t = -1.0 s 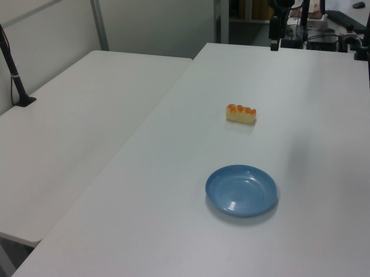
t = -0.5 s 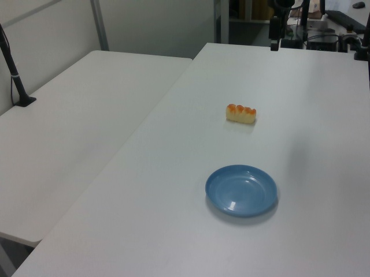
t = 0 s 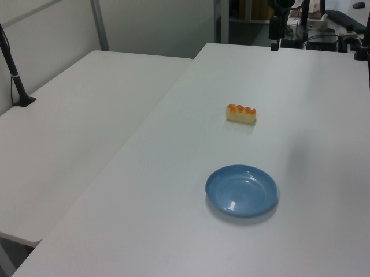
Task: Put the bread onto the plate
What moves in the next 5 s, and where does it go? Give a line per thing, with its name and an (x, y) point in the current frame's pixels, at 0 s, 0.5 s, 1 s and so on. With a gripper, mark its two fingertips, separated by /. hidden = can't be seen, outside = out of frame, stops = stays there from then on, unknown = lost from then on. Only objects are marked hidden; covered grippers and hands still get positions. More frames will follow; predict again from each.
bread loaf with orange top: (241, 114) (241, 114) (241, 114) (241, 114) (241, 114) (240, 114) (239, 107) (236, 106) (235, 136) (242, 170) (238, 183)
gripper: (281, 39)/(275, 51) (277, 41)/(270, 53) (257, 52)/(249, 63) (245, 78)/(238, 90) (244, 103)/(239, 116) (244, 113)/(239, 124) (241, 115)/(239, 120) (237, 101)/(234, 107) (239, 145)/(236, 153) (247, 173)/(243, 183) (241, 184)/(237, 195)

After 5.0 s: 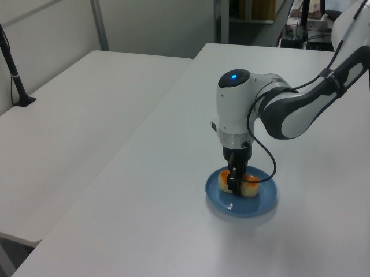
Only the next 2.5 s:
gripper: (241, 183)/(237, 195) (240, 174)/(233, 195) (241, 132)/(233, 152) (265, 63)/(260, 78) (278, 34)/(273, 47) (279, 32)/(274, 45)

